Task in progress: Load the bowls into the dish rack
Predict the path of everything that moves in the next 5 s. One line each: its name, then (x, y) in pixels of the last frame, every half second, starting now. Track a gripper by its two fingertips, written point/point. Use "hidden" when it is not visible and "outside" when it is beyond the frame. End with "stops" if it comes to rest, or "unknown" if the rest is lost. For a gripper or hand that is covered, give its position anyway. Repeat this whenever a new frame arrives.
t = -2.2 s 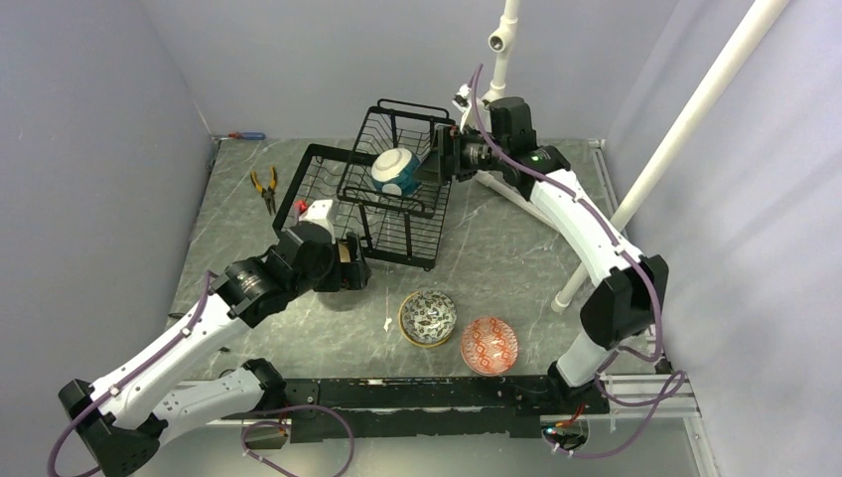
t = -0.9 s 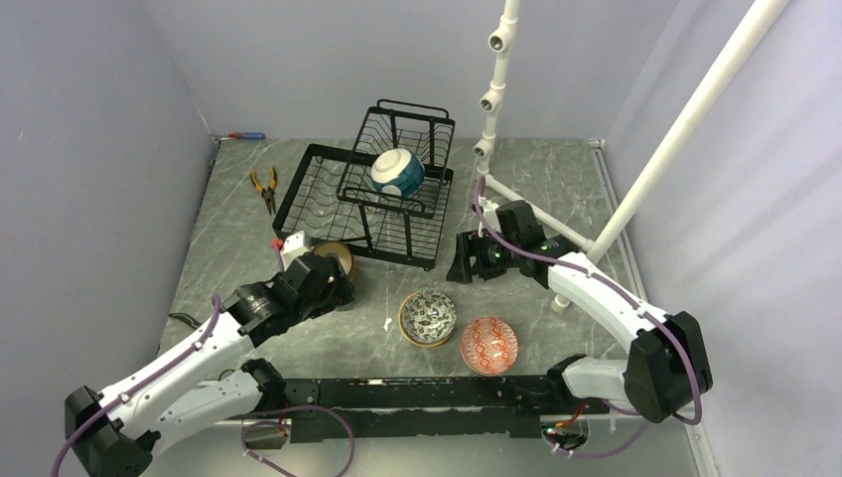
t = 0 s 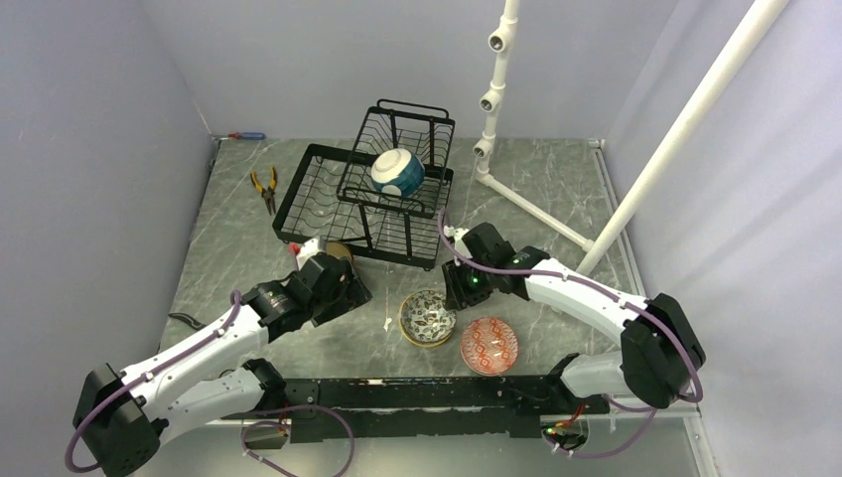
pink bowl with black-and-white floral interior: (428, 316) (428, 316) (427, 311) (424, 302) (418, 290) (416, 287) (412, 287) (408, 287) (407, 287) (412, 286) (420, 285)
robot's left gripper: (338, 310)/(369, 294) (338, 310)/(370, 295) (366, 298)/(394, 290) (391, 293)/(415, 291) (399, 302)/(420, 298) (408, 303)/(423, 298) (410, 299)/(423, 294) (410, 300)/(417, 298) (408, 301)/(414, 300) (404, 297)/(415, 294) (405, 293)/(422, 288)
robot's right gripper: (447, 306)/(457, 302) (449, 300)/(449, 300) (449, 293)/(450, 293) (445, 289)/(445, 289) (435, 272)/(436, 272) (435, 271)/(436, 271) (434, 271)/(434, 271) (430, 268)/(431, 268) (419, 270)/(435, 261) (423, 271)/(424, 270) (433, 273)/(433, 272)

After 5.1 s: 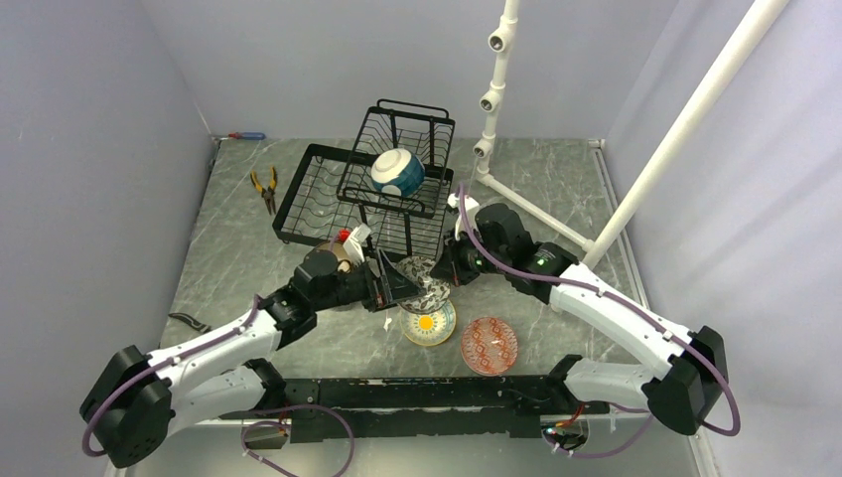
pink bowl with black-and-white floral interior: (422, 285) (422, 285) (422, 285) (421, 285) (417, 288) (408, 291) (399, 254) (390, 215) (400, 182) (411, 150) (414, 152)
robot's left gripper: (410, 298)/(425, 291) (412, 299)/(425, 292) (413, 297)/(425, 290) (413, 294)/(424, 288) (411, 295)/(419, 291) (397, 298)/(409, 294) (372, 276)/(388, 276) (352, 226)/(373, 230) (378, 175)/(401, 180) (390, 132)/(390, 132) (390, 137)/(390, 137)
robot's right gripper: (433, 272)/(434, 271) (432, 272)/(433, 271) (432, 272)/(433, 271) (431, 271)/(432, 270) (427, 271)/(432, 268) (416, 271)/(436, 259) (425, 265)/(449, 254) (439, 262)/(459, 256) (441, 265)/(462, 258) (443, 266)/(464, 259) (442, 221)/(463, 214)

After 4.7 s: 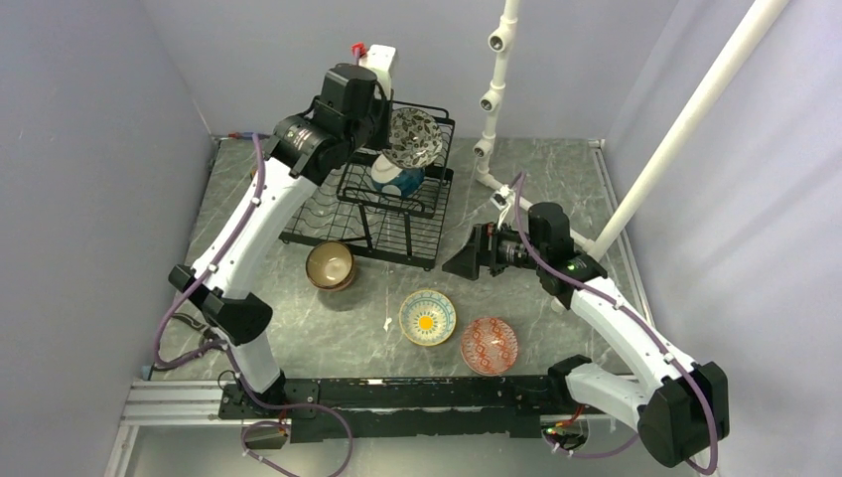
pink bowl with black-and-white floral interior: (412, 138) (414, 159) (419, 164) (427, 169) (437, 175) (441, 183) (438, 186) (435, 183) (426, 154) (414, 140) (415, 133)
robot's left gripper: (389, 128)/(389, 128) (392, 146)/(393, 147) (397, 147)/(397, 147) (412, 150)/(413, 150) (400, 148)/(438, 165) (412, 191)/(439, 194) (425, 191)/(443, 193) (425, 185)/(442, 187) (406, 156)/(427, 157) (393, 128)/(417, 131) (398, 121)/(402, 122)
robot's right gripper: (444, 265)/(465, 258) (437, 192)/(457, 186) (426, 175)/(440, 178) (427, 181)/(429, 182) (433, 183)/(435, 184) (438, 187)/(440, 187) (437, 192)/(438, 191) (437, 191)/(440, 190) (436, 170)/(444, 169) (437, 144)/(446, 145) (442, 150)/(452, 153)

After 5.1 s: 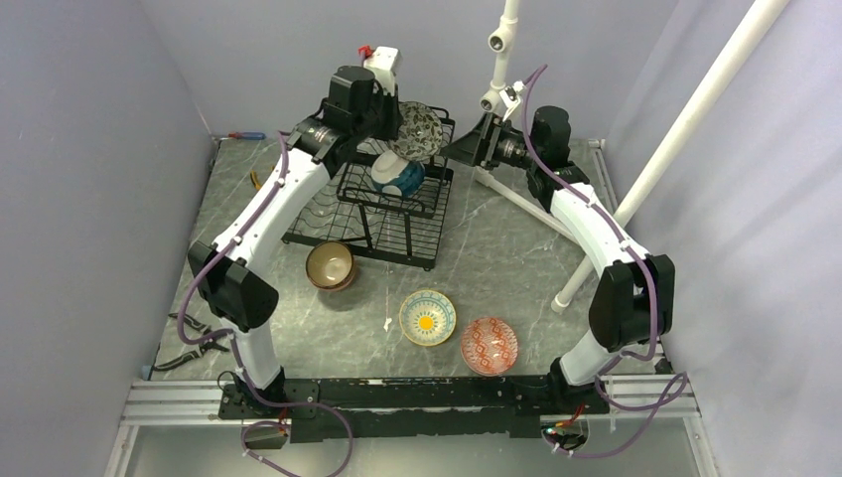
pink bowl with black-and-white floral interior: (416, 132) (422, 135) (429, 138) (436, 140) (439, 145) (440, 148) (440, 149) (438, 151) (437, 154) (429, 144) (420, 133)
robot's left gripper: (399, 119)/(402, 120) (404, 117)/(407, 118) (404, 119)/(411, 121) (393, 126)/(425, 126) (411, 157)/(435, 151) (427, 162)/(445, 157) (424, 159)/(443, 155) (428, 157)/(446, 152) (422, 163)/(446, 157) (425, 163)/(443, 158) (409, 143)/(431, 140)
robot's right gripper: (441, 151)/(452, 153) (434, 136)/(445, 140) (430, 139)/(430, 140) (441, 143)/(441, 143) (442, 151)/(443, 151) (443, 150)/(443, 150) (443, 150)/(444, 150) (442, 154)/(443, 154) (441, 156)/(442, 156) (441, 156)/(442, 157) (438, 145)/(453, 147)

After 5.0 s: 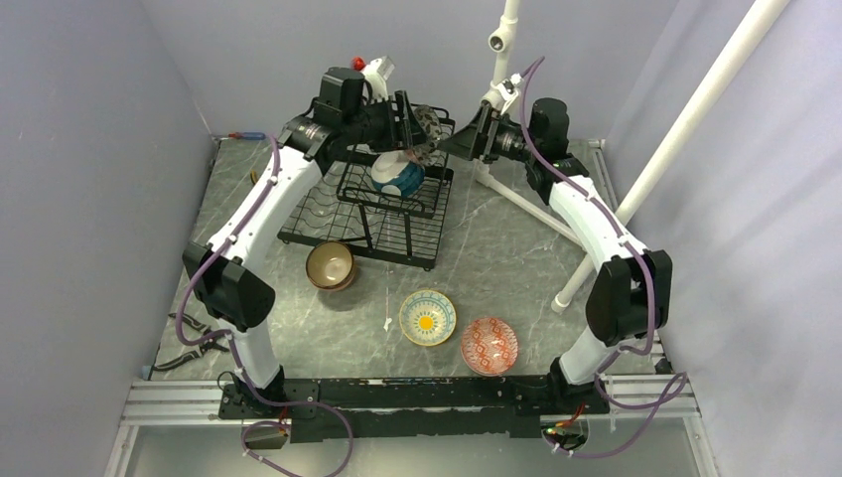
pink bowl with black-and-white floral interior: (421, 134) (409, 113) hidden hidden hidden hidden hidden hidden hidden hidden (413, 137)
robot's left gripper: (409, 142)/(430, 140) (396, 119)/(420, 124) (422, 117)/(443, 136) (407, 117)/(425, 137) (407, 116)/(424, 136) (400, 112)/(424, 139) (404, 122)/(428, 150) (408, 125)/(437, 150) (419, 127)/(452, 150) (345, 193)/(383, 205) (308, 286)/(346, 279)
robot's right gripper: (438, 145)/(453, 147) (450, 139)/(470, 141) (452, 150)/(472, 153) (456, 155)/(476, 159) (458, 156)/(478, 160) (460, 156)/(480, 161) (460, 156)/(480, 161) (460, 156)/(480, 161) (463, 155)/(483, 158) (466, 213)/(487, 215) (454, 256)/(476, 262)

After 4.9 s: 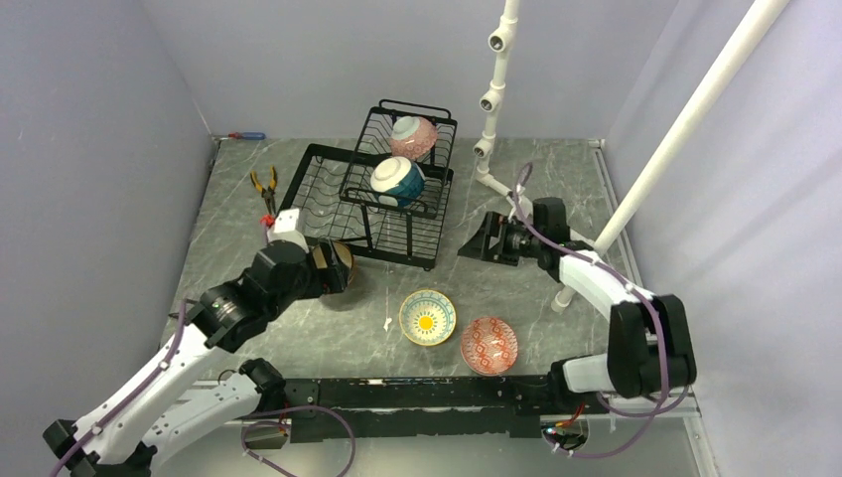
pink bowl with black-and-white floral interior: (413, 137) (413, 137) (415, 135) (422, 131) (431, 129) stops
black wire dish rack: (370, 188) (370, 188) (373, 187) (382, 184) (394, 181) stops
teal and white bowl: (397, 181) (397, 181) (402, 179) (416, 174) (429, 171) stops
robot's left gripper: (311, 274)/(348, 269) (314, 303)/(349, 291) (315, 303)/(349, 291) (315, 303)/(349, 290) (315, 302)/(350, 289) (329, 298)/(363, 287) (358, 298)/(390, 295) (383, 307)/(411, 310) (397, 309)/(411, 313) (413, 307)/(414, 307) (401, 307)/(409, 310)
robot's right gripper: (458, 252)/(480, 257) (434, 239)/(457, 245) (438, 233)/(447, 234) (461, 220)/(463, 221) (472, 215)/(477, 216) (486, 228)/(504, 231) (482, 262)/(502, 263) (481, 264)/(500, 265) stops

